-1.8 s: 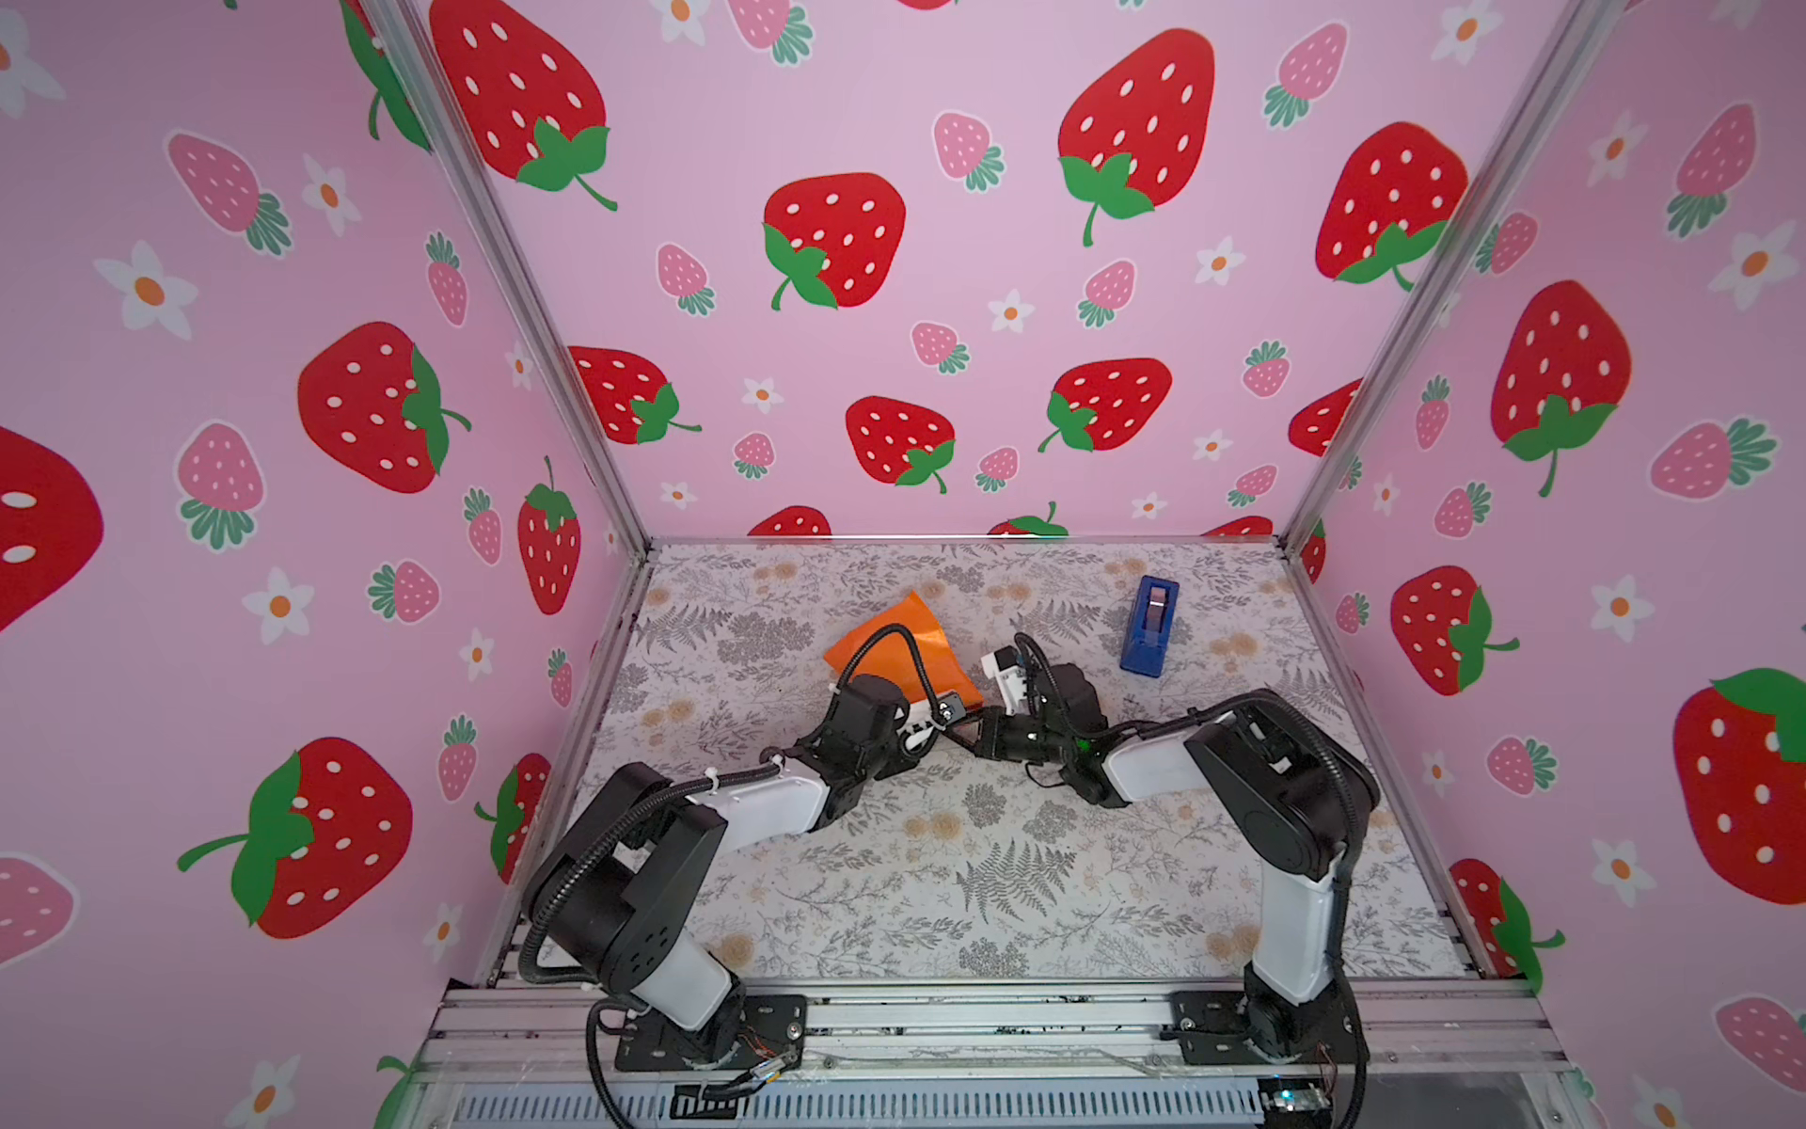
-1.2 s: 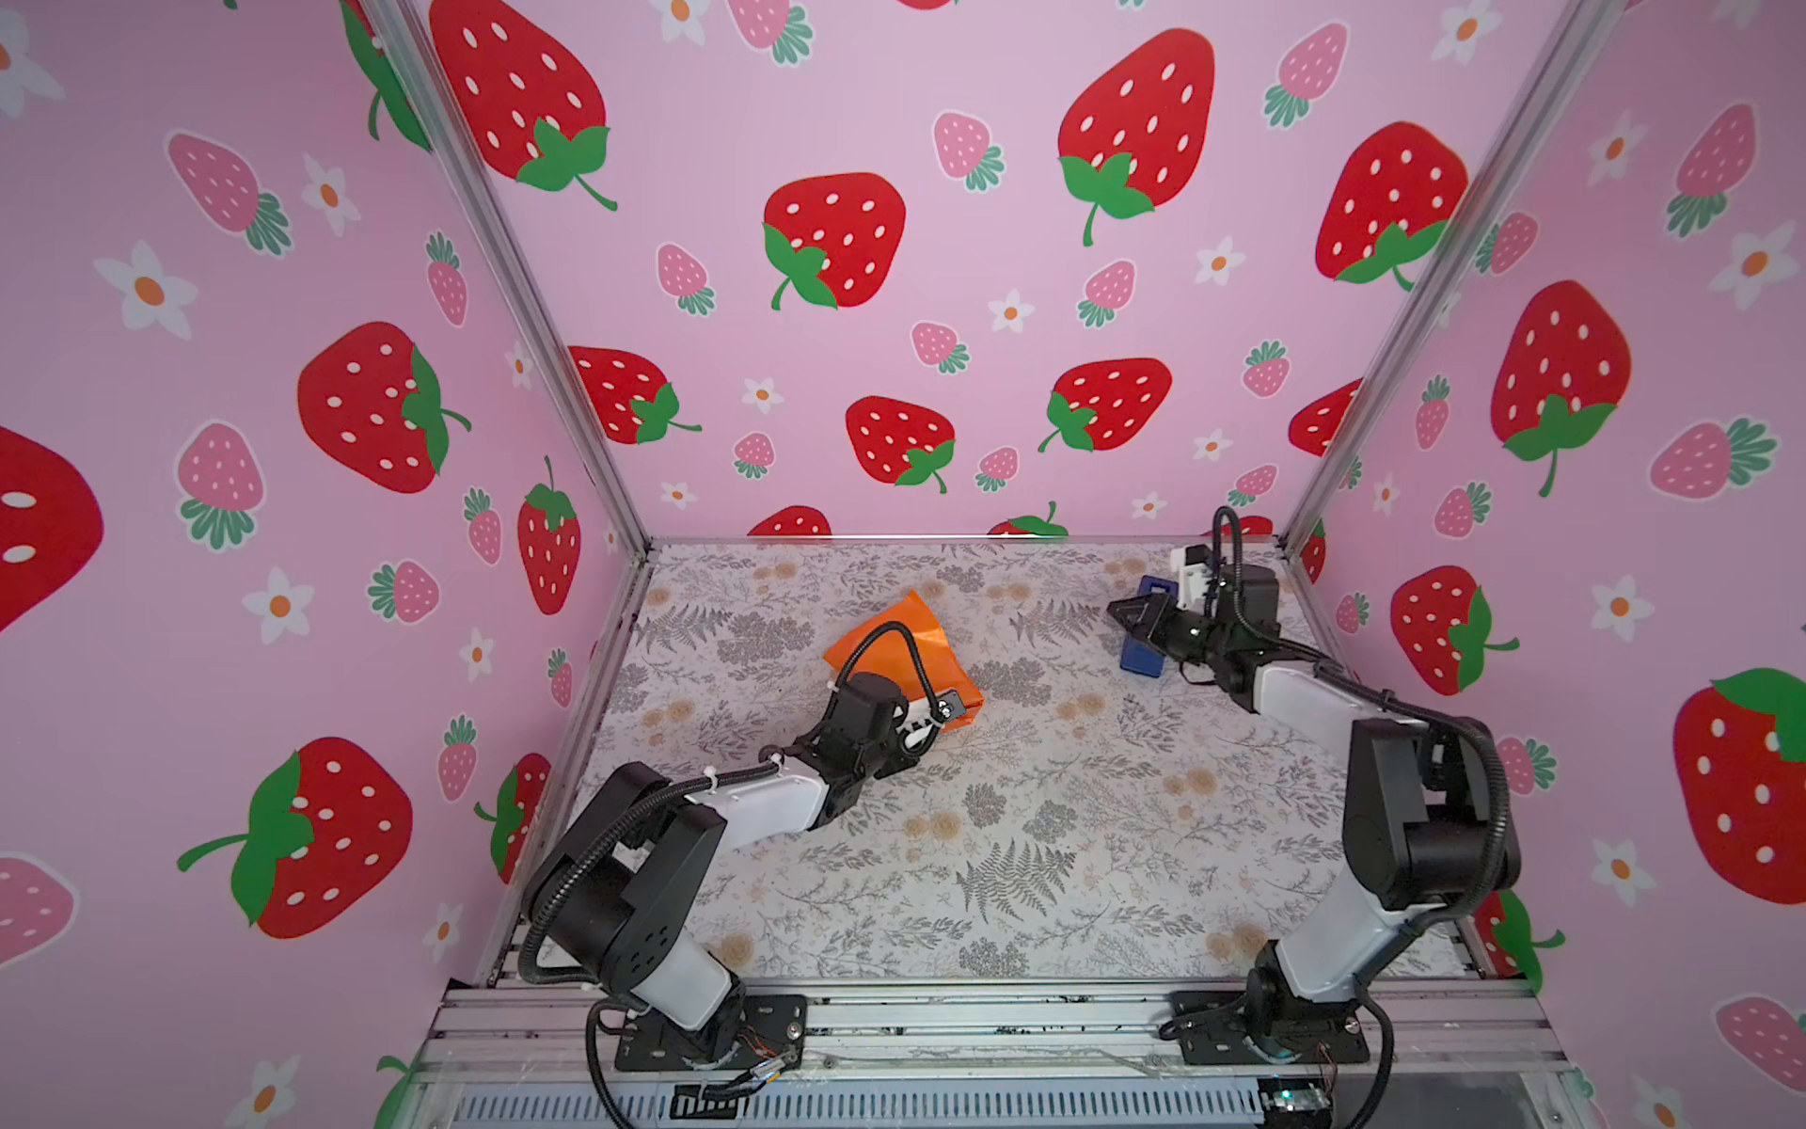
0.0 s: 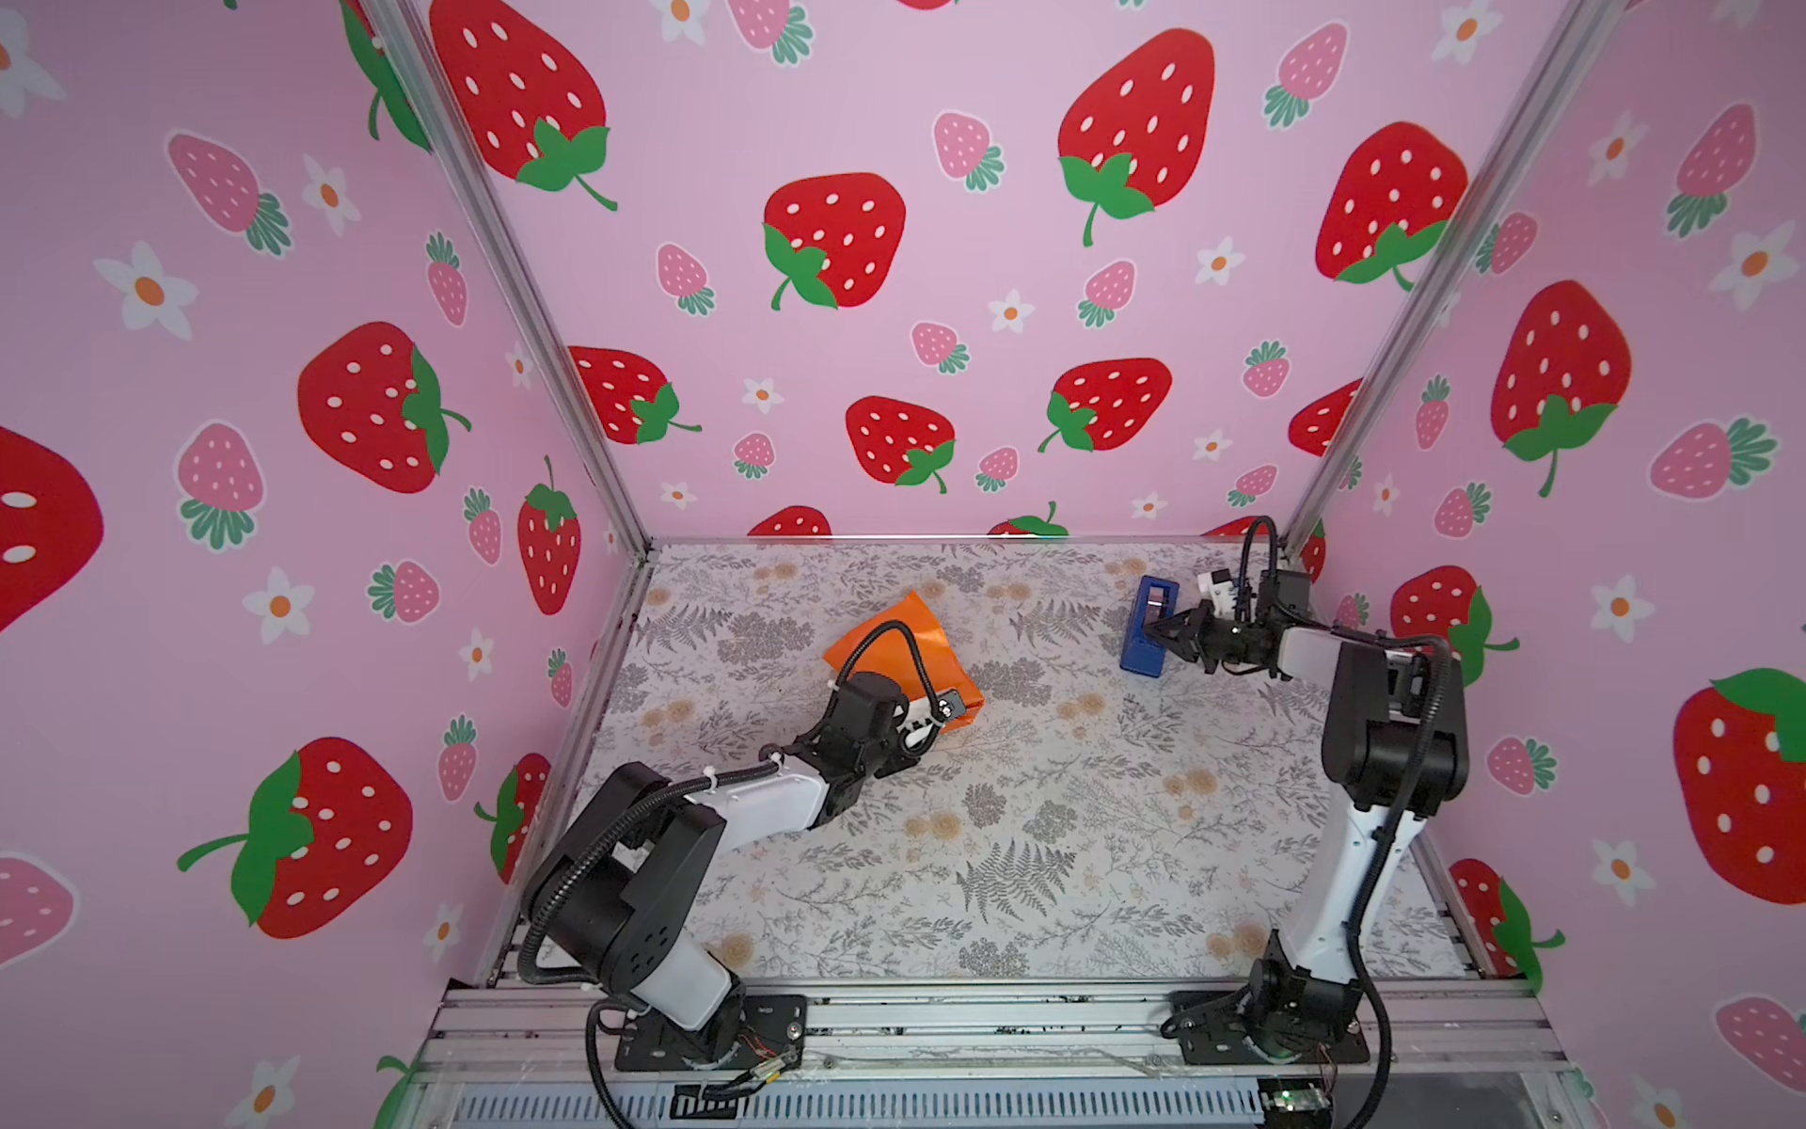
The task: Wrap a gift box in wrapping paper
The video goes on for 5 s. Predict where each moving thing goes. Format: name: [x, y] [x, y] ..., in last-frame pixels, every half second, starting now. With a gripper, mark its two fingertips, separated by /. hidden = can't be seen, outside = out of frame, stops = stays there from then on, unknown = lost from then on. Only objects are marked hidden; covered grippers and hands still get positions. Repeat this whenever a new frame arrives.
robot's right gripper: [1142, 628]/[1142, 628] [1145, 632]/[1145, 632] [1139, 673]/[1139, 673] [1155, 684]/[1155, 684] [1001, 704]/[1001, 704] [938, 709]/[938, 709] [928, 714]/[928, 714] [928, 711]/[932, 721] [927, 706]/[935, 725] [931, 704]/[939, 722] [936, 700]/[939, 707]

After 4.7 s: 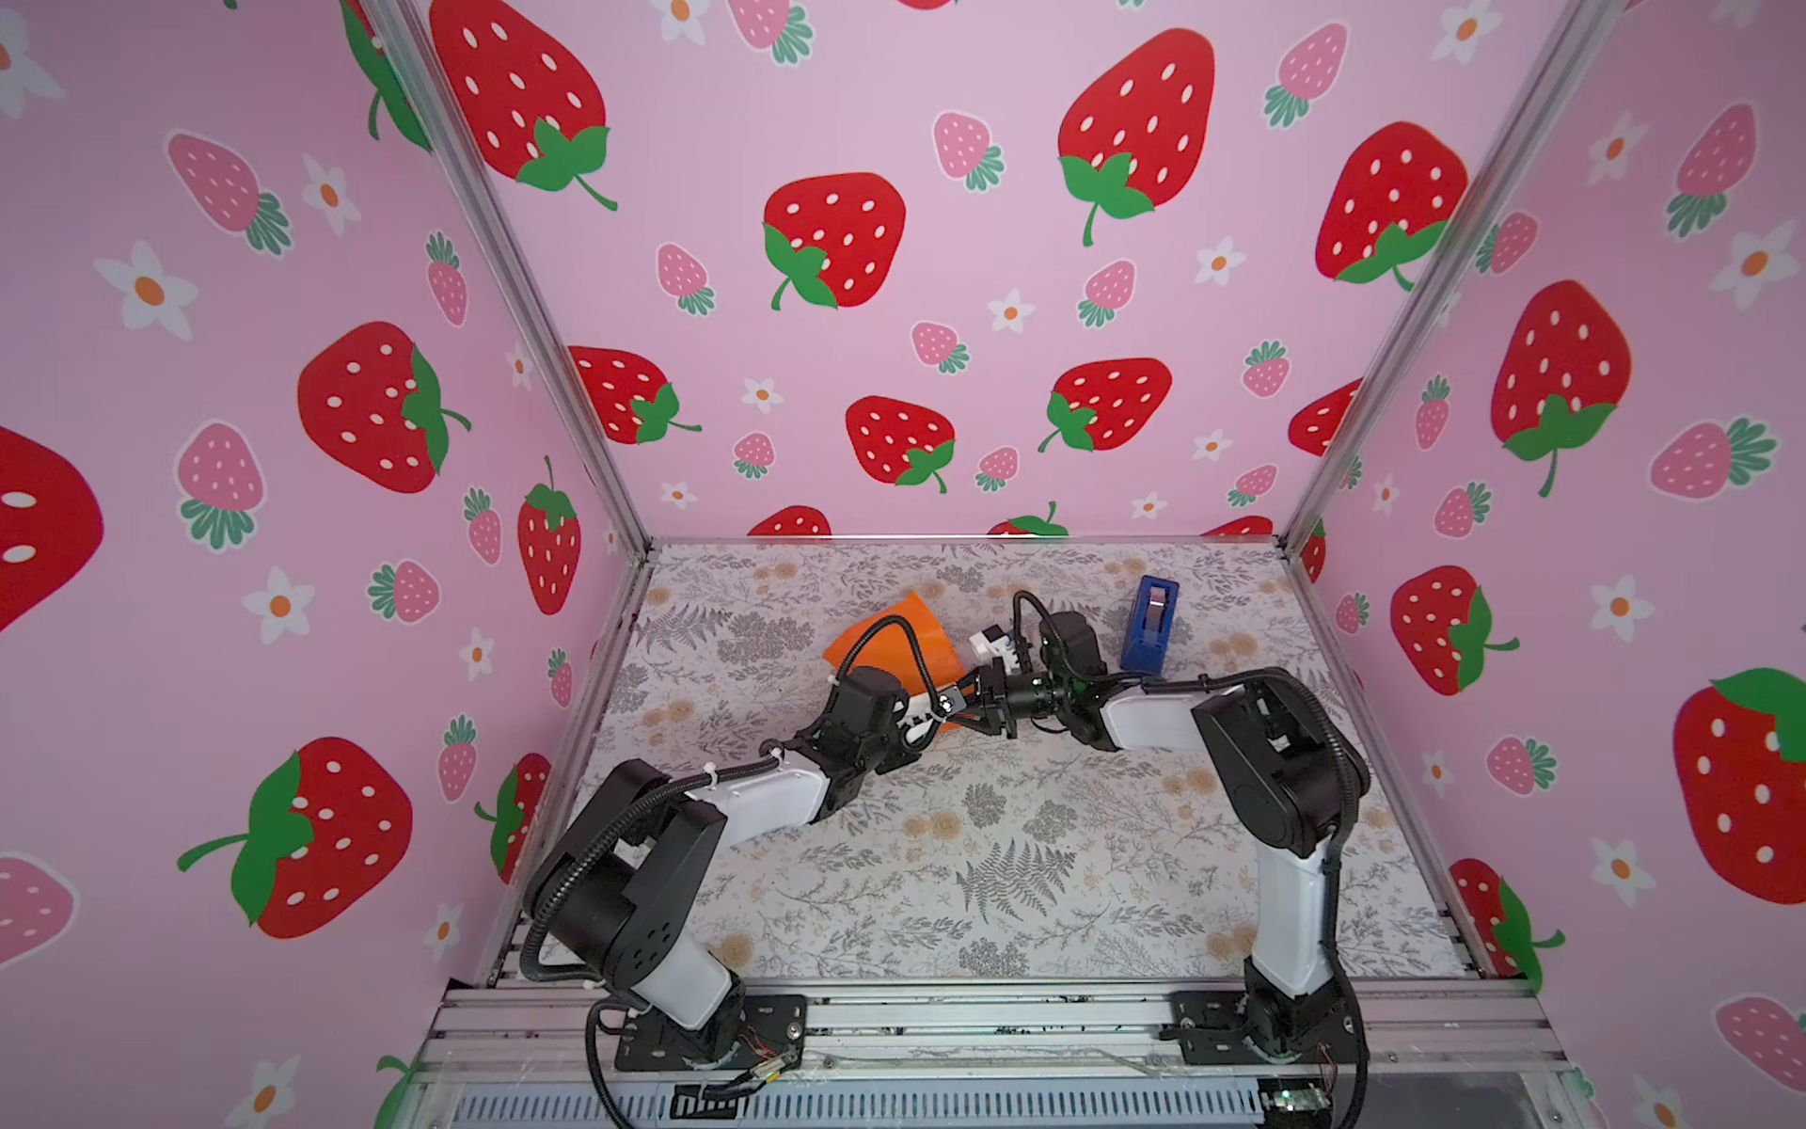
robot's left gripper: [904, 699]/[913, 717] [905, 699]/[913, 717] [905, 699]/[912, 717] [904, 699]/[912, 717] [897, 710]/[910, 743] [916, 653]/[929, 676] [905, 667]/[926, 702] [899, 667]/[926, 711] stops
robot's right gripper: [933, 703]/[937, 713] [944, 697]/[946, 704] [979, 722]/[984, 729] [942, 740]/[943, 742] [936, 714]/[936, 714] stops

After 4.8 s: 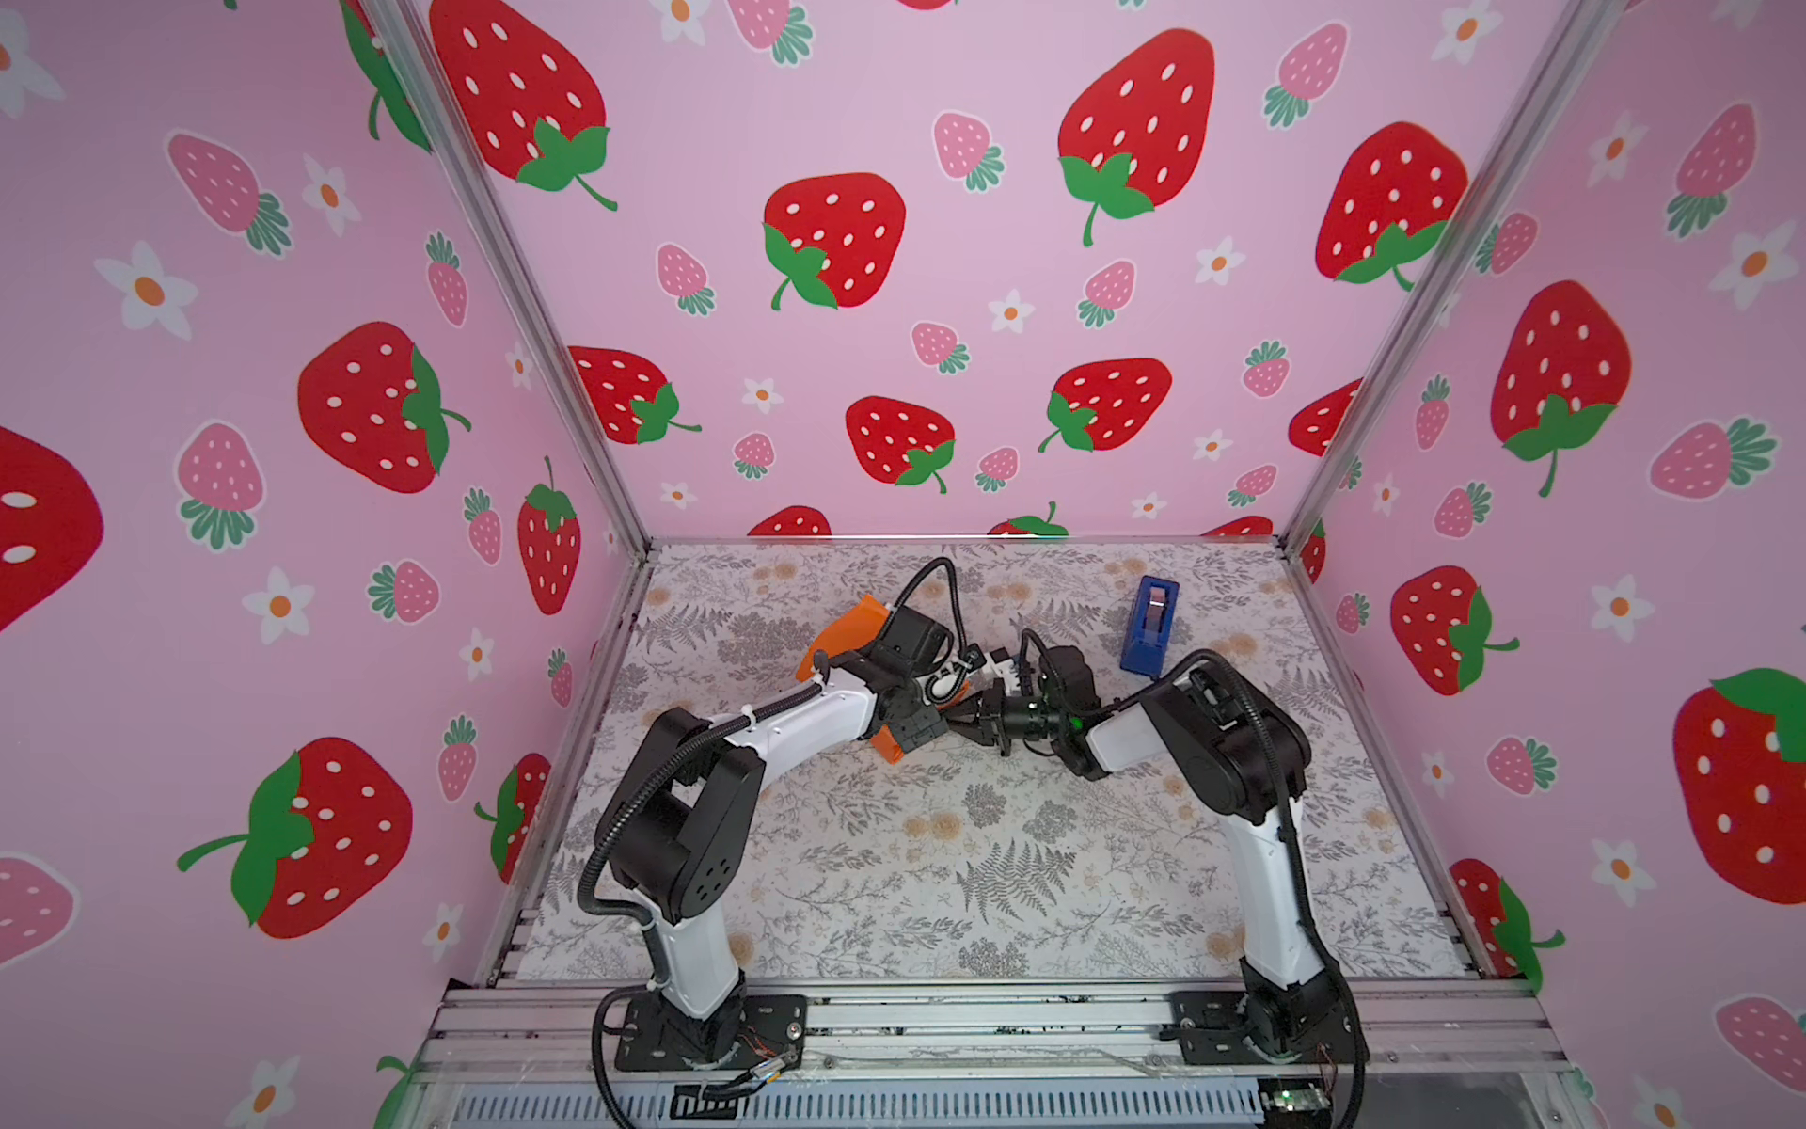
robot's left gripper: [901, 670]/[927, 722] [895, 670]/[919, 719] [896, 670]/[919, 718] [893, 671]/[916, 717] [893, 672]/[914, 714] [895, 674]/[916, 716] [888, 655]/[914, 699] [868, 664]/[896, 702] [871, 666]/[899, 702] [780, 642]/[832, 649] [802, 692]/[844, 669]
robot's right gripper: [937, 718]/[937, 718] [959, 692]/[960, 696] [955, 702]/[959, 708] [926, 708]/[931, 716] [932, 715]/[935, 719] [924, 715]/[926, 718] [923, 717]/[924, 717] [929, 717]/[929, 717] [920, 719]/[920, 719] [952, 657]/[959, 664] [924, 655]/[936, 661]

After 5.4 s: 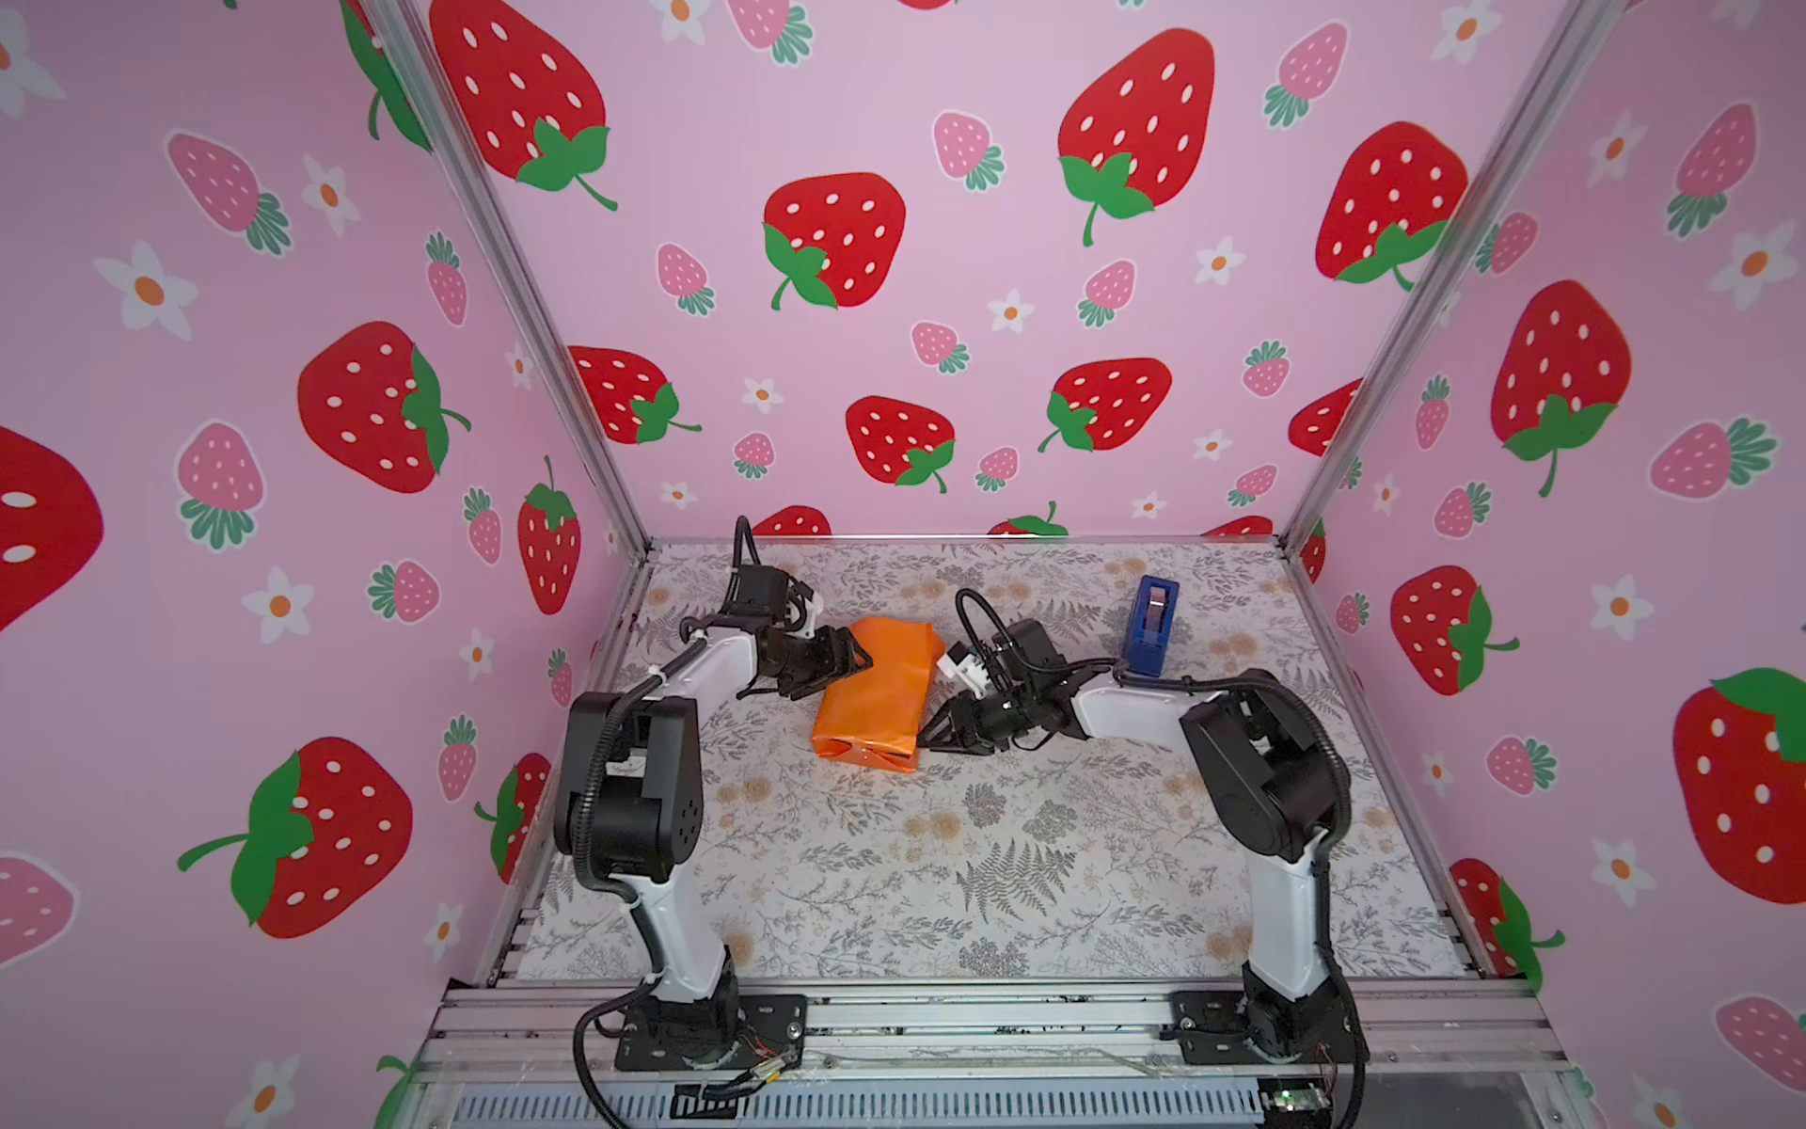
orange paper-wrapped gift box: [878, 692] [914, 708] [990, 745] [996, 751] [988, 756] [1033, 708] [977, 746] stops
robot's left gripper: [836, 677]/[871, 662] [876, 682]/[911, 680] [974, 686]/[1002, 695] [956, 667]/[987, 679] [908, 641]/[944, 652] [882, 640]/[920, 651] [851, 700]/[892, 703] [844, 695]/[889, 694] [889, 659]/[937, 666] [896, 689]/[949, 699] [836, 665]/[889, 667]
robot's right gripper: [920, 738]/[933, 744] [1008, 640]/[1023, 649] [1025, 662]/[1041, 675] [1030, 725]/[1044, 742] [1028, 728]/[1028, 728] [1019, 672]/[1019, 672] [959, 740]/[959, 740] [908, 753]/[937, 742] [952, 688]/[974, 685] [958, 710]/[961, 709] [952, 735]/[952, 735]

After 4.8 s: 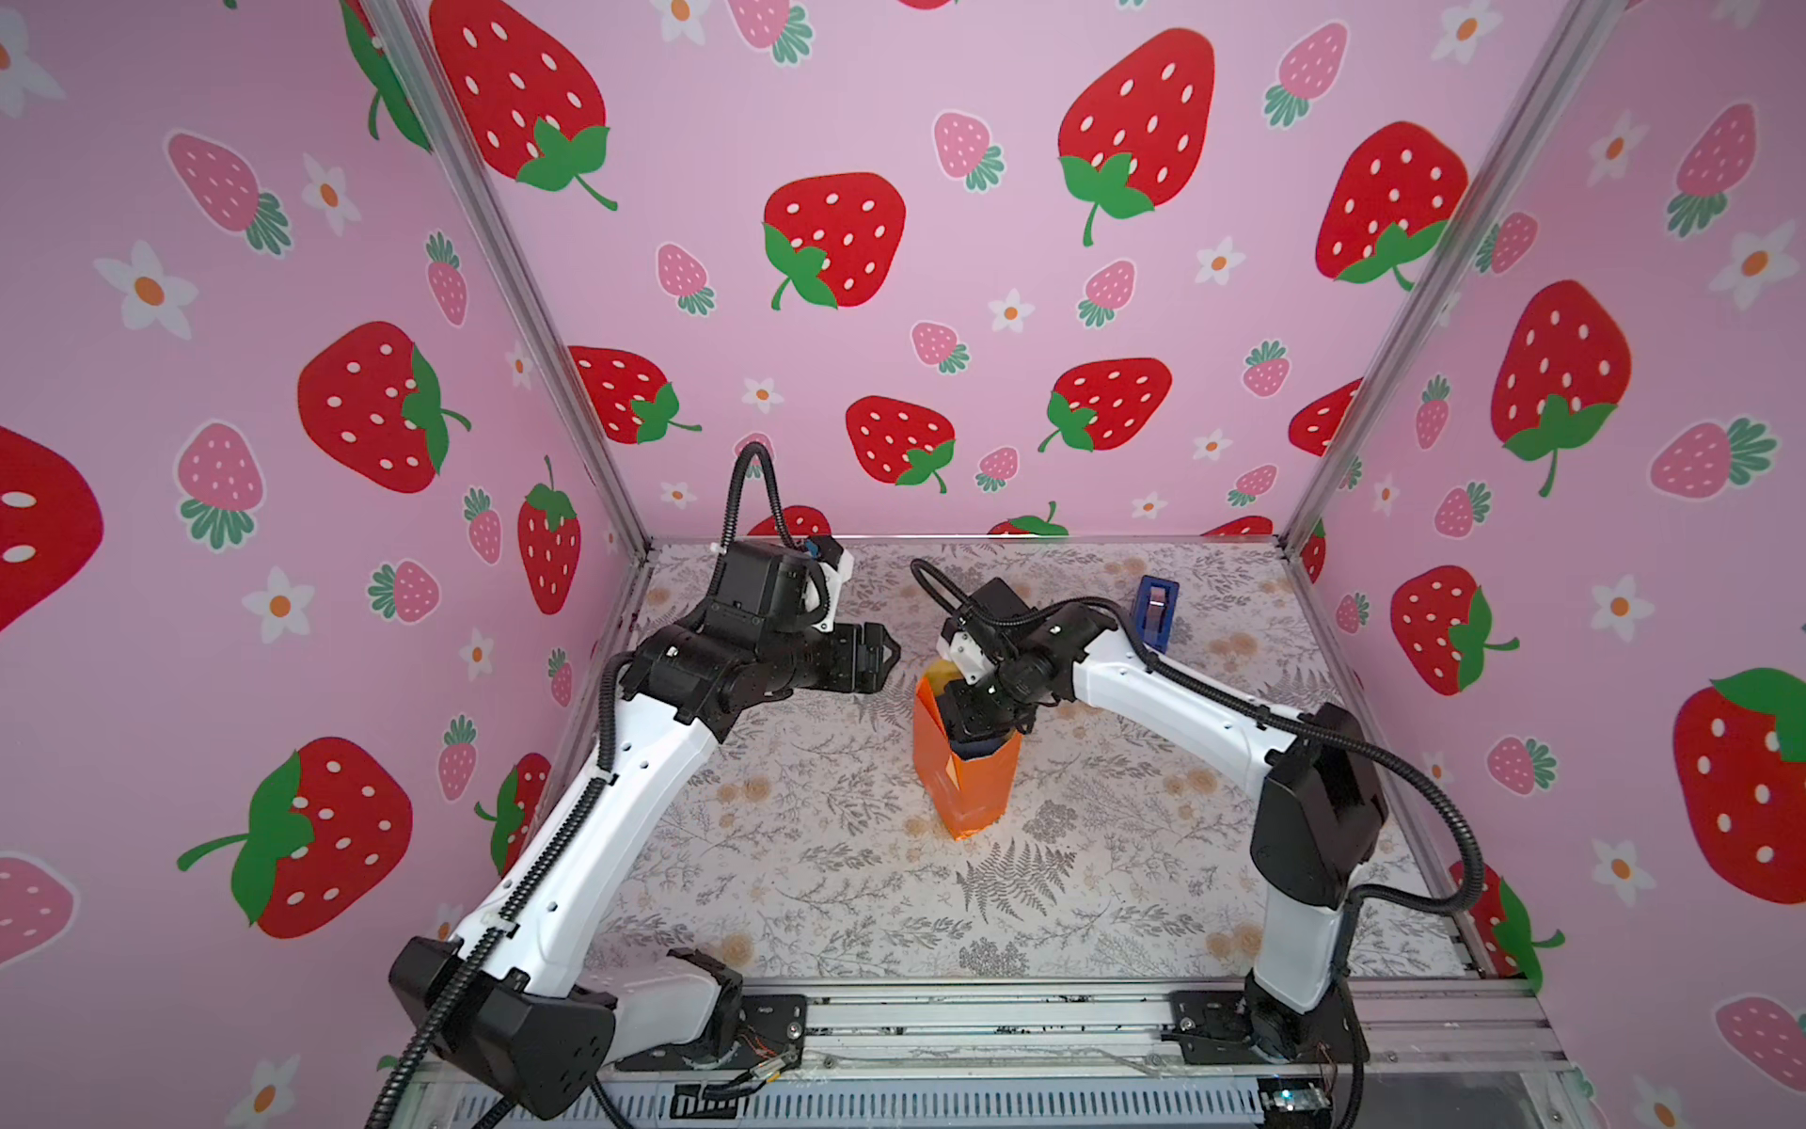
robot's left gripper: [842, 648]/[898, 653] [860, 687]/[904, 693] [864, 628]/[896, 625] [914, 701]/[938, 693] [889, 743]/[914, 733] [878, 758]/[909, 751] [860, 686]/[893, 677] [923, 681]/[948, 675] [942, 697]/[965, 694] [914, 659]/[950, 662] [874, 735]/[928, 737]
robot's right gripper: [953, 735]/[953, 735] [942, 703]/[954, 701] [1039, 726]/[1069, 728] [992, 809]/[1005, 814] [1011, 764]/[1020, 768] [1039, 727]/[1049, 729] [1050, 748]/[1078, 731] [989, 732]/[1029, 699] [976, 721]/[1013, 701] [984, 712]/[1014, 703] [982, 707]/[1011, 703]

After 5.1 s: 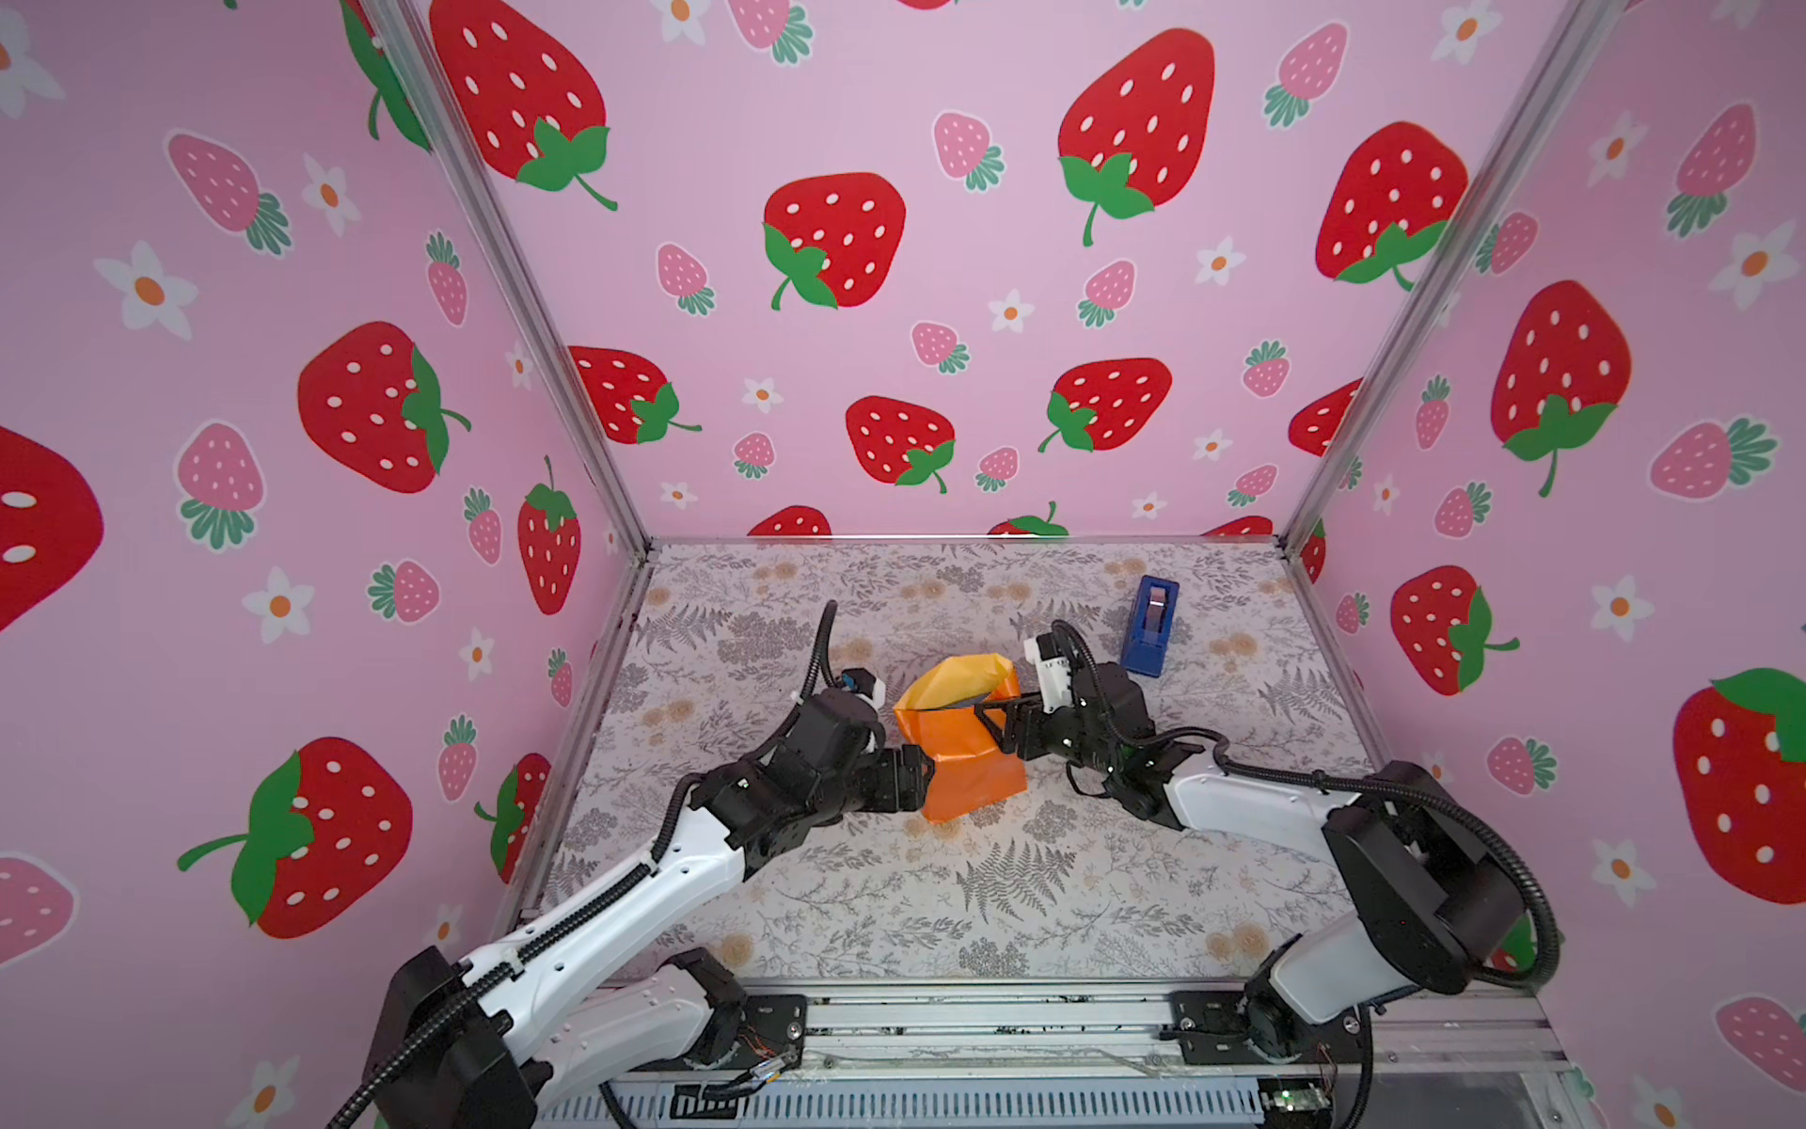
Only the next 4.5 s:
robot's left gripper: [875, 763]/[931, 764] [905, 740]/[948, 736] [916, 724]/[932, 723] [926, 711]/[936, 712] [926, 711]/[935, 711] [927, 710]/[935, 711] [928, 709]/[936, 709] [928, 708]/[935, 709] [933, 708]/[942, 709] [925, 701]/[961, 706]
robot's right gripper: [980, 706]/[1010, 702] [979, 706]/[1008, 703] [982, 714]/[1010, 713] [1028, 711]/[1061, 713] [1025, 728]/[1056, 730] [1016, 734]/[1055, 731] [1014, 708]/[1042, 707] [1020, 688]/[1029, 688] stops

